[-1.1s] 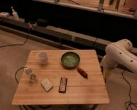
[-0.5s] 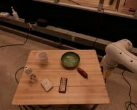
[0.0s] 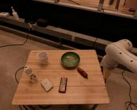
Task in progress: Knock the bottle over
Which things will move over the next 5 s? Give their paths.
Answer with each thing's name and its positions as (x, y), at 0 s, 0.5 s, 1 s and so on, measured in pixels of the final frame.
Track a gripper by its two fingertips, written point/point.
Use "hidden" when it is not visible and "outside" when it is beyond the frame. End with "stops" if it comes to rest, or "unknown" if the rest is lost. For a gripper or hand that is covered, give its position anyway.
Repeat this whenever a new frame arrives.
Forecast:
robot's right gripper: (105, 78)/(102, 65) (105, 78)/(102, 65) (105, 78)/(102, 65) (99, 71)/(95, 59) (87, 65)/(82, 54) (86, 65)/(81, 54) (67, 66)/(59, 56) (55, 63)/(46, 54) (53, 62)/(44, 53) (53, 62)/(44, 53) (52, 60)/(44, 53)

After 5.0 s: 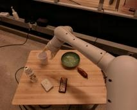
small white bottle: (31, 74) (31, 74) (31, 74) (31, 74) (31, 74) (31, 74) (31, 74) (31, 74) (31, 75) (31, 76) (31, 79)
robot's right gripper: (52, 60)/(44, 53) (45, 56)/(44, 55) (36, 54)/(36, 53) (31, 53)/(31, 53) (29, 56)/(28, 55) (26, 60)/(25, 60) (20, 61)/(19, 62) (16, 67)/(15, 68) (18, 73)/(17, 73) (31, 79)/(30, 80) (43, 81)/(42, 81)

